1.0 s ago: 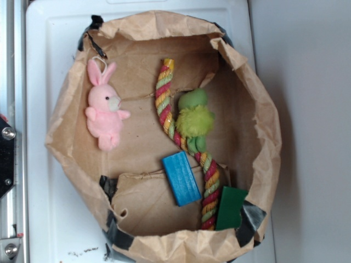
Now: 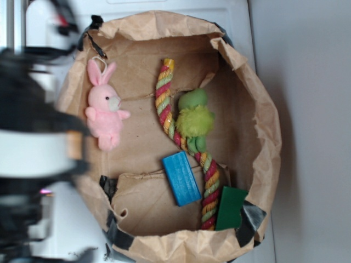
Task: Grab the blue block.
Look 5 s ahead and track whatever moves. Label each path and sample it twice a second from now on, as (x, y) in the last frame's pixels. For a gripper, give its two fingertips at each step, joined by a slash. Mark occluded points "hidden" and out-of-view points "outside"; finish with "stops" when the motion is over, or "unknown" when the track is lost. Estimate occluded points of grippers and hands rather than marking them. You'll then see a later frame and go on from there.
black robot gripper: outside outside (143, 177)/(189, 140) (156, 162)/(203, 126) (165, 153)/(209, 120) (171, 145)/(214, 115) (170, 140)/(211, 112) (152, 144)/(195, 117) (134, 145)/(178, 118) (123, 151)/(167, 121) (124, 158)/(168, 129)

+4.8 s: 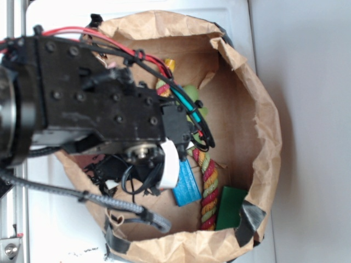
blue block: (182, 179) (182, 179) hidden hidden hidden hidden hidden hidden (180, 185) (188, 163) (192, 146)
black robot gripper: (121, 153)/(165, 123) (130, 165)/(174, 137) (145, 173)/(189, 148) (153, 176)/(195, 154) (157, 181)/(198, 163) (159, 185)/(199, 169) (162, 186)/(196, 173) (164, 187)/(192, 176) (165, 187)/(193, 177) (173, 168)/(199, 151) (177, 155)/(202, 133)

